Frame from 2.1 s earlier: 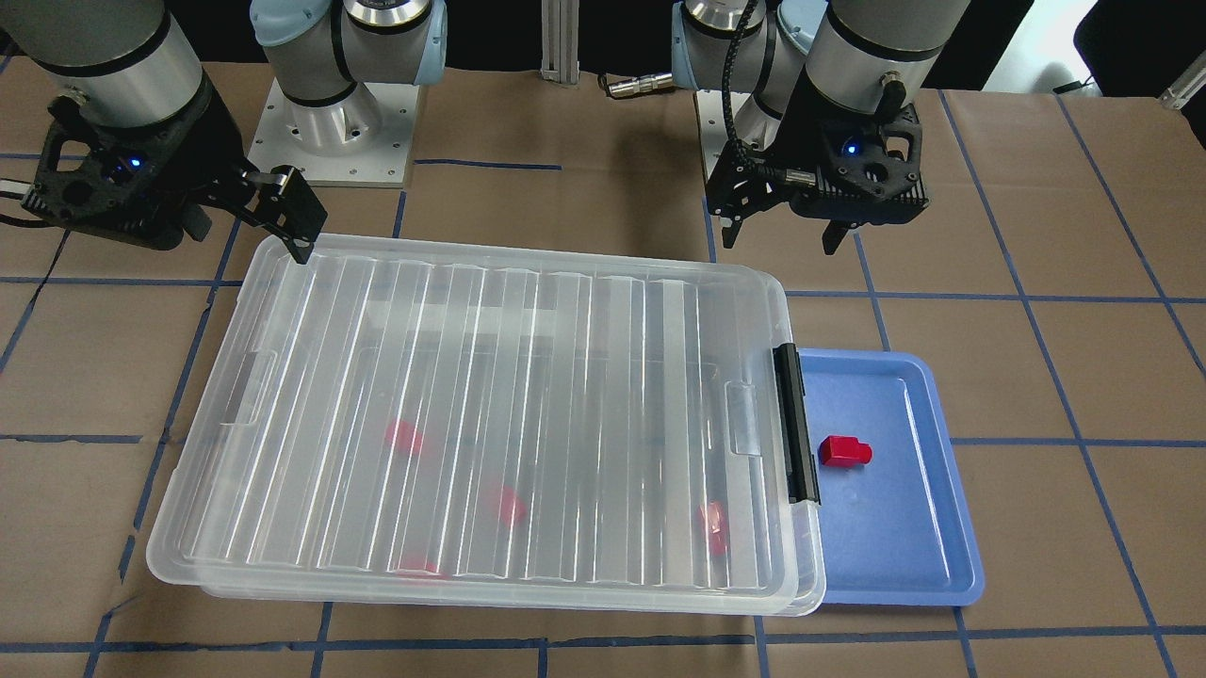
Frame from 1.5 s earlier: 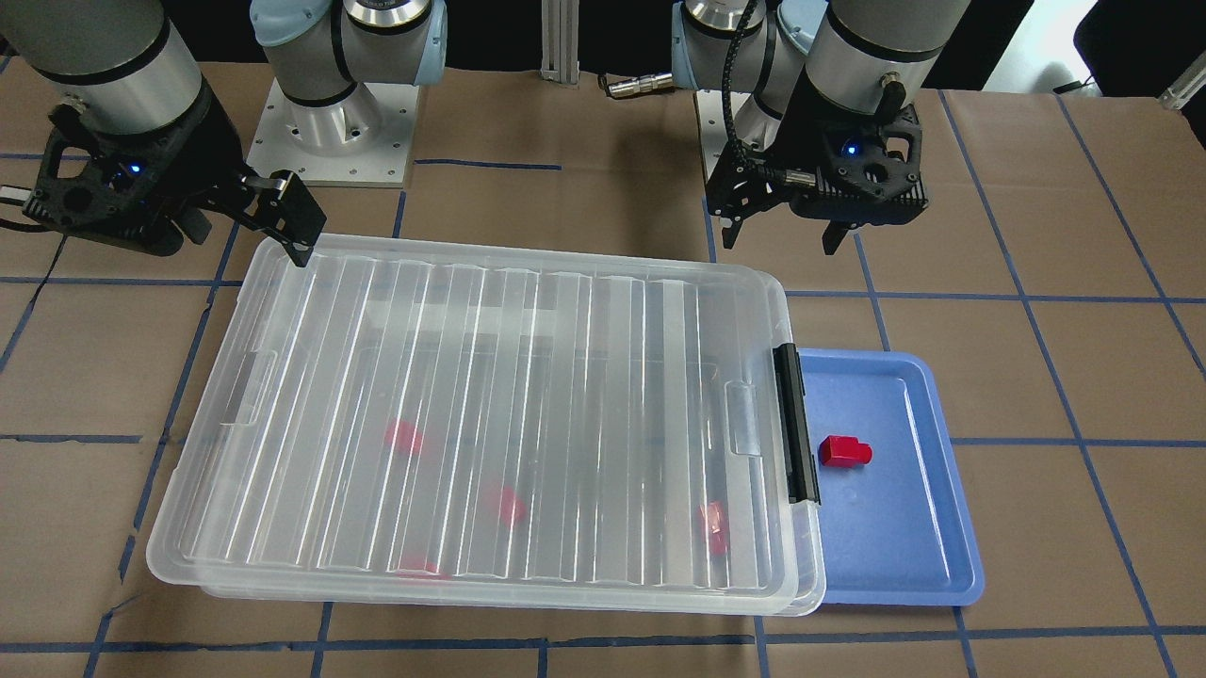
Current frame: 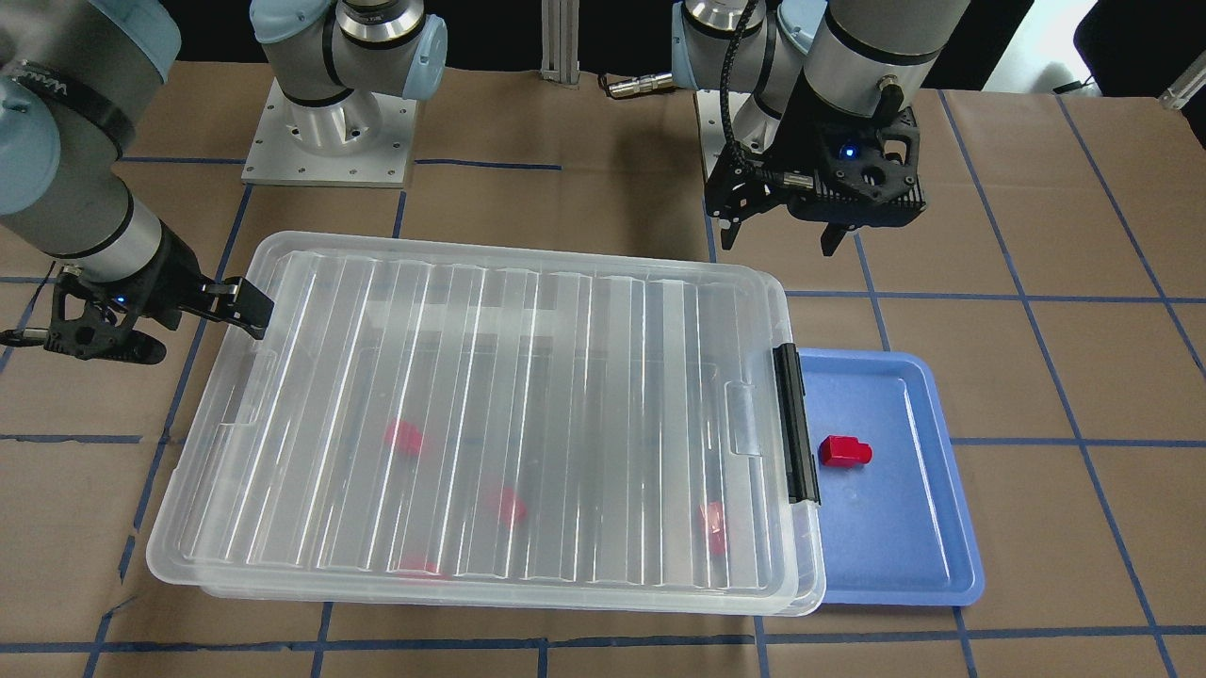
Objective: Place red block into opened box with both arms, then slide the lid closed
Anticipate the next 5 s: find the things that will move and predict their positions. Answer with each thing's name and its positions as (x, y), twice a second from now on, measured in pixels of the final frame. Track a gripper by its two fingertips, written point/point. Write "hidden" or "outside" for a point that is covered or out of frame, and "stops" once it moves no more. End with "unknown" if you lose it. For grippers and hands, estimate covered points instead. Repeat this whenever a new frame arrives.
clear plastic lid: (494, 416) (490, 418) (435, 415) (378, 411) (345, 409) (315, 407) (290, 405) stops
robot's left gripper: (819, 249)/(728, 243) (819, 249)/(728, 243) (819, 250)/(728, 243) (820, 250)/(728, 243) (823, 260)/(731, 238) (824, 286)/(746, 235) (876, 316)/(823, 246) (909, 380)/(875, 306) (902, 437)/(880, 364) (884, 482)/(869, 412) (857, 497)/(845, 432)
robot's right gripper: (260, 330)/(180, 321) (246, 339)/(164, 332) (209, 338)/(125, 333) (141, 331)/(54, 330) (78, 314)/outside (45, 303)/outside (19, 265)/outside (143, 246)/(47, 223) (262, 247)/(169, 219) (289, 247)/(195, 222) (293, 247)/(197, 226)

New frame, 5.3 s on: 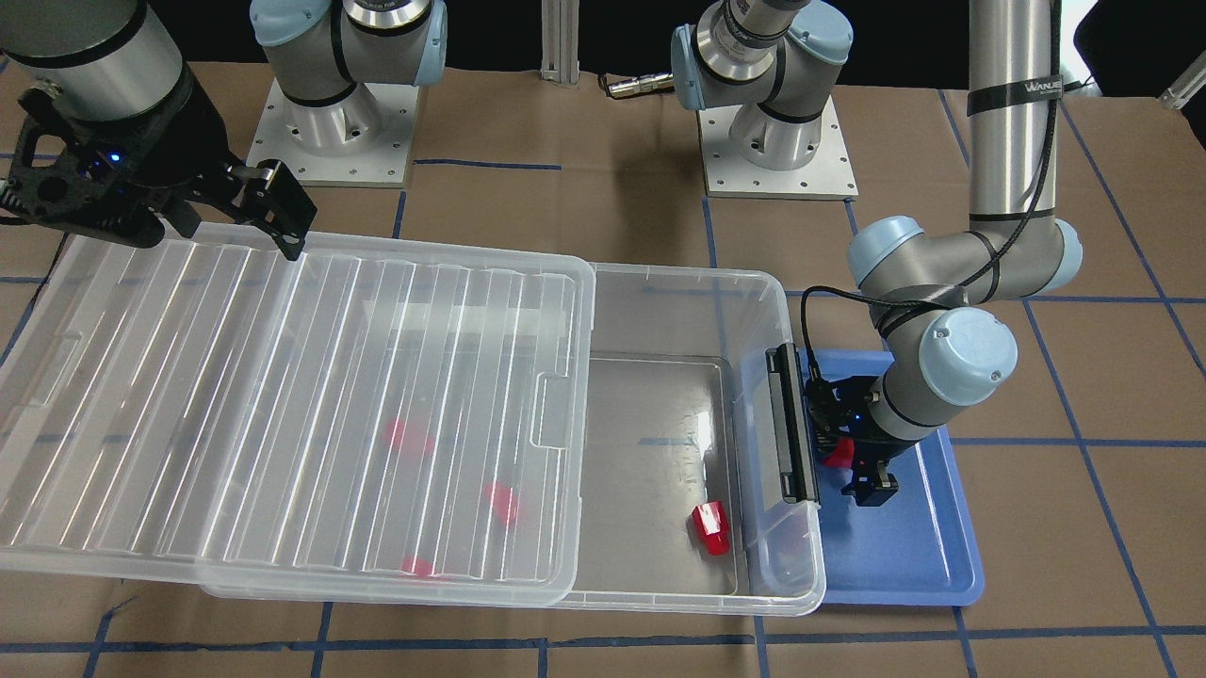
red block: (844, 452) (842, 456) (826, 435) (810, 414) (778, 412) (736, 425) (693, 438) (671, 445) stops
robot's left gripper: (845, 491)/(834, 429) (843, 477)/(838, 448) (864, 466)/(859, 440) (853, 434)/(846, 406) (736, 416)/(729, 387) (683, 426)/(679, 399) (671, 450)/(668, 425) (669, 461)/(666, 435) (678, 475)/(669, 410) (694, 424)/(681, 349) (733, 358)/(699, 283)
robot's right gripper: (294, 249)/(198, 228) (293, 252)/(197, 231) (293, 251)/(198, 229) (294, 253)/(198, 232) (294, 254)/(199, 233) (295, 253)/(199, 232) (294, 253)/(199, 232) (295, 254)/(199, 233) (294, 254)/(198, 233) (224, 259)/(124, 244) (26, 269)/outside

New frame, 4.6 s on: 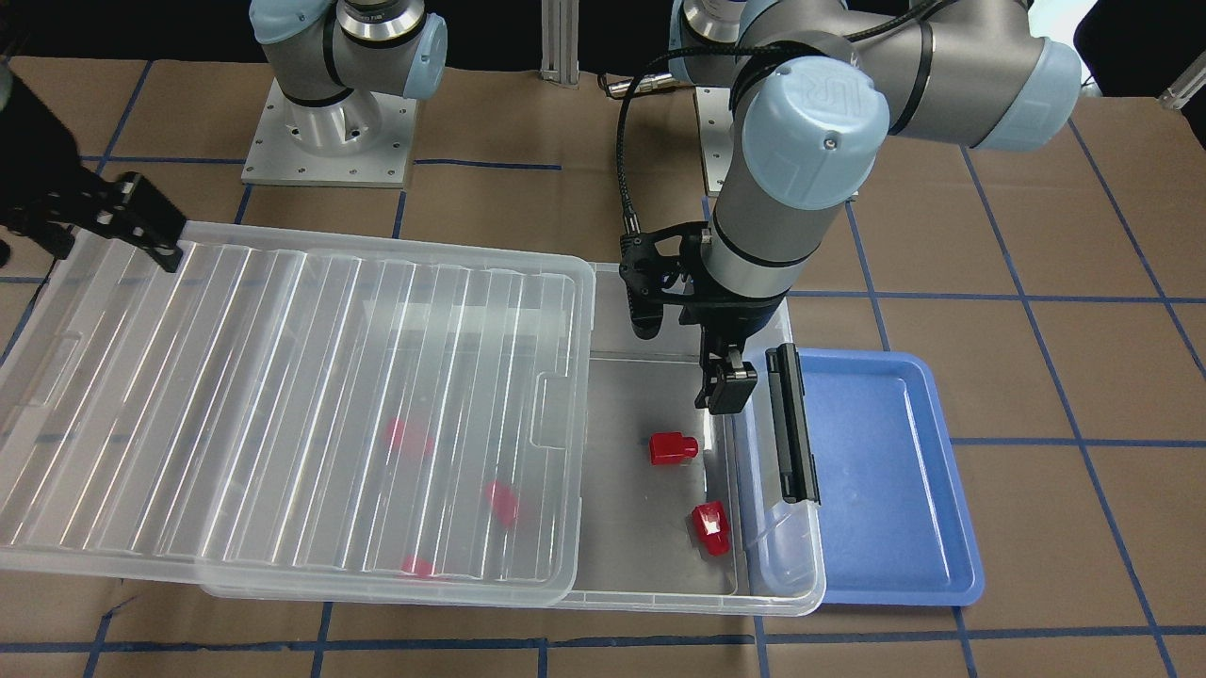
clear plastic lid: (290, 405) (290, 405) (290, 405) (297, 406) (322, 408) (351, 411) (390, 415) (429, 418) (468, 418) (490, 418) (490, 418)
robot's left gripper: (702, 404)/(687, 327) (744, 350)/(698, 279) (814, 311)/(727, 268) (860, 266)/(767, 250) (862, 248)/(772, 247) stops
robot's right gripper: (172, 260)/(71, 248) outside outside outside (43, 342)/outside (81, 347)/(5, 332) (120, 355)/(43, 341) (155, 355)/(84, 342) (197, 355)/(127, 343) (211, 355)/(139, 344) (179, 342)/(95, 330)

